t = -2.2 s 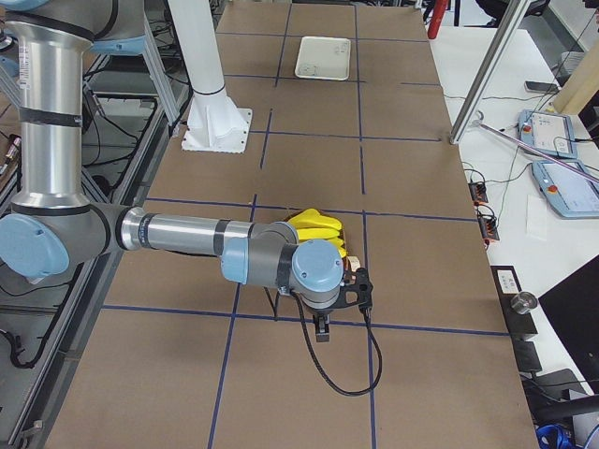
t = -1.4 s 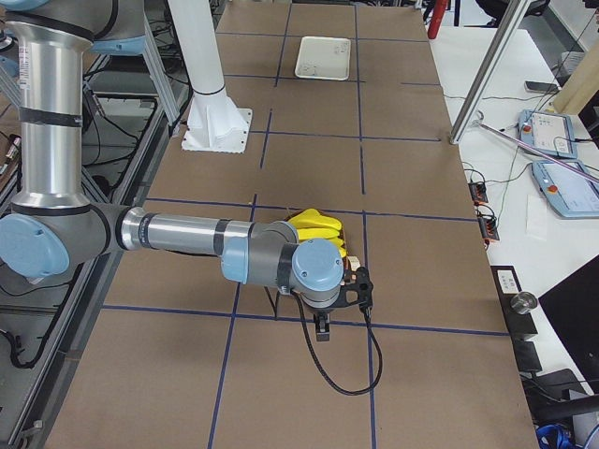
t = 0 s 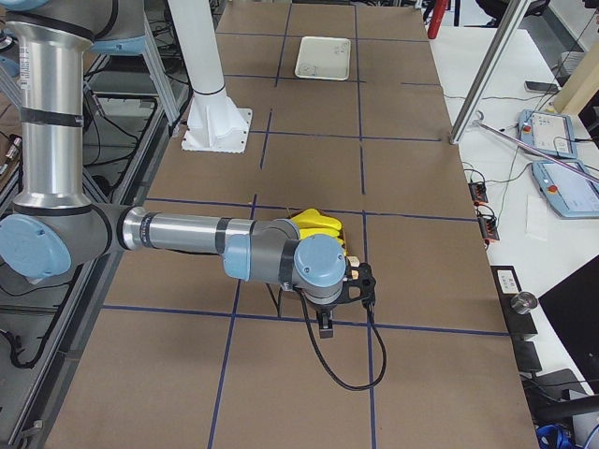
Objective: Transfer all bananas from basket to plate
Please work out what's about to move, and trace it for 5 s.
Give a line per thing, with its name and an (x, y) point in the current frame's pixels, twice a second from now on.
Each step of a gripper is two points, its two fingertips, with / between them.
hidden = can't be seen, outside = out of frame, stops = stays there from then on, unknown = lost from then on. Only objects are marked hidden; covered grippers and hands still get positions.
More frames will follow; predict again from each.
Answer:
yellow banana: (315, 259) (315, 259) (315, 259) (315, 259) (315, 259) (315, 259) (315, 259) (315, 259) (323, 257) (334, 253) (351, 234)
robot's right gripper: (323, 288)/(326, 325) (330, 266)/(337, 300) (317, 241)/(323, 272) (307, 237)/(312, 265) (299, 244)/(305, 269) (296, 248)/(303, 273) (297, 251)/(304, 275) (300, 254)/(306, 277) (303, 258)/(306, 270) (312, 256)/(316, 267) (335, 240)/(339, 252)

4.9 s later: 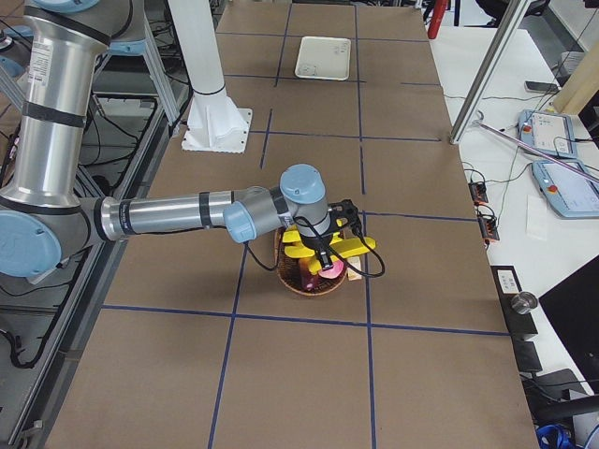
yellow banana: (343, 251) (379, 177) (361, 116) (339, 88) (326, 76) (324, 74) (321, 71) (320, 70) (320, 69) (322, 65) (330, 56)
robot's left gripper: outside outside outside (352, 19)/(355, 20) (344, 49)/(350, 45) (331, 62)/(340, 55) (321, 74)/(329, 67) (315, 80)/(321, 74) (319, 77)/(322, 74) (325, 76)/(328, 73) (345, 68)/(349, 68)
robot's right gripper: (328, 250)/(332, 261) (361, 181)/(365, 192) (349, 113)/(349, 123) (320, 86)/(320, 95) (307, 74)/(307, 83) (304, 72)/(304, 81) (304, 70)/(304, 80) (303, 70)/(303, 79) (301, 70)/(301, 80) (300, 60)/(300, 83) (300, 55)/(301, 79)

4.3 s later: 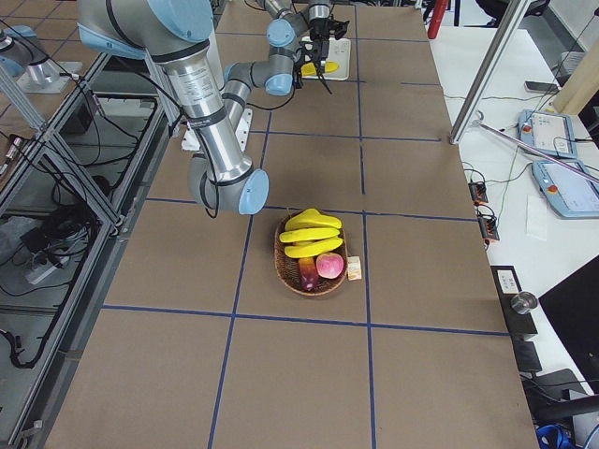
yellow banana: (319, 68) (327, 59) (336, 50) (337, 46) (333, 45) (328, 45) stops
robot's left gripper: (320, 75)/(323, 73) (340, 73)/(343, 72) (345, 54)/(348, 55) (334, 43)/(335, 46) (331, 42)/(332, 46) (331, 36)/(334, 45) (339, 22)/(343, 30) (339, 32)/(345, 38) (330, 54)/(337, 61) (326, 61)/(333, 68) (326, 62)/(333, 69)
robot's right gripper: (300, 63)/(301, 83) (299, 55)/(300, 79) (308, 62)/(308, 86) (317, 73)/(316, 96) (318, 74)/(317, 97) (323, 79)/(321, 102) (314, 118)/(314, 139) (304, 156)/(307, 177) (302, 189)/(305, 213) (300, 211)/(302, 235) (298, 219)/(299, 242)

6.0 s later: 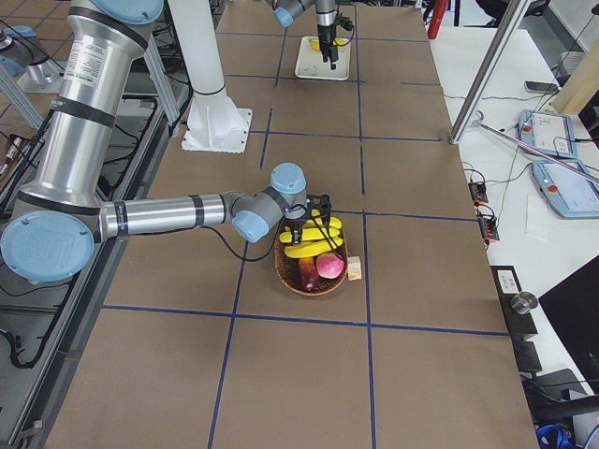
yellow banana: (310, 235) (321, 203) (332, 171) (344, 139) (338, 124) (331, 110) (324, 96) (324, 94) (325, 95) (327, 95) (327, 79)
robot's left gripper: (326, 62)/(334, 69) (326, 62)/(334, 69) (327, 63)/(334, 69) (330, 67)/(336, 71) (329, 77)/(337, 74) (324, 86)/(332, 80) (324, 95)/(332, 90) (323, 100)/(328, 97) (324, 100)/(327, 99) (332, 100)/(335, 100) (330, 70)/(332, 73)
robot's right gripper: (298, 228)/(299, 242) (306, 219)/(306, 229) (322, 189)/(322, 201) (333, 137)/(334, 147) (316, 102)/(316, 111) (309, 94)/(309, 103) (307, 91)/(307, 100) (307, 91)/(307, 100) (305, 83)/(306, 103) (305, 79)/(306, 102) (309, 79)/(309, 103)

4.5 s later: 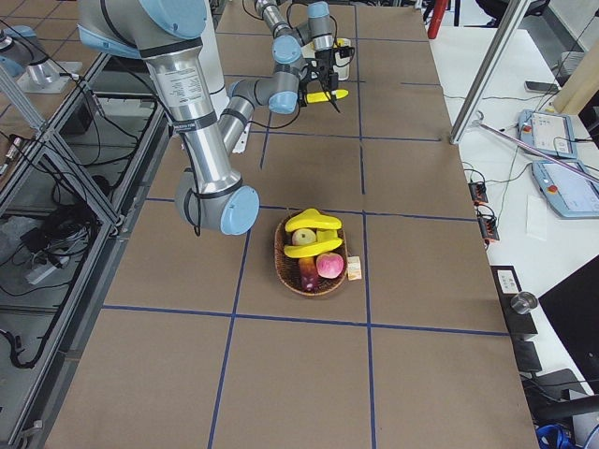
yellow banana: (327, 96) (327, 80) (328, 63) (328, 46) stops
robot's left gripper: (331, 100)/(334, 100) (331, 72)/(333, 75) (330, 48)/(332, 52) (334, 47)/(335, 51) (334, 49)/(335, 54) (331, 44)/(335, 53) (333, 41)/(336, 50) (333, 51)/(338, 58) (332, 57)/(337, 64) stops
robot's right gripper: (305, 79)/(305, 102) (309, 79)/(309, 102) (311, 83)/(311, 106) (311, 84)/(311, 107) (311, 84)/(311, 107) (311, 85)/(311, 108) (313, 106)/(310, 128) (306, 150)/(305, 173) (298, 183)/(299, 205) (298, 203)/(299, 224) (298, 212)/(299, 232)

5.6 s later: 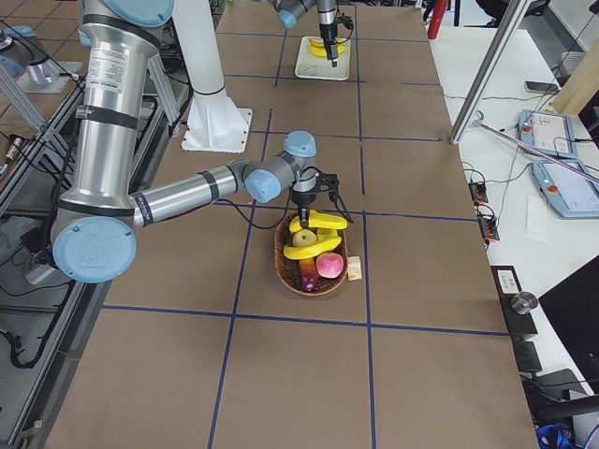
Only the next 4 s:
yellow banana: (319, 222) (333, 194) (330, 159) (326, 123) (322, 90) (319, 88) (317, 87) (319, 86) (322, 84)
robot's left gripper: (330, 60)/(335, 67) (329, 62)/(334, 69) (331, 70)/(337, 74) (334, 75)/(342, 71) (335, 79)/(344, 72) (326, 90)/(334, 83) (317, 93)/(325, 86) (320, 94)/(324, 91) (332, 91)/(336, 89)
robot's right gripper: (304, 218)/(304, 227) (318, 190)/(318, 201) (330, 137)/(330, 147) (323, 94)/(322, 104) (306, 85)/(306, 94) (302, 83)/(302, 92) (302, 82)/(302, 91) (302, 76)/(302, 93) (300, 69)/(300, 93)

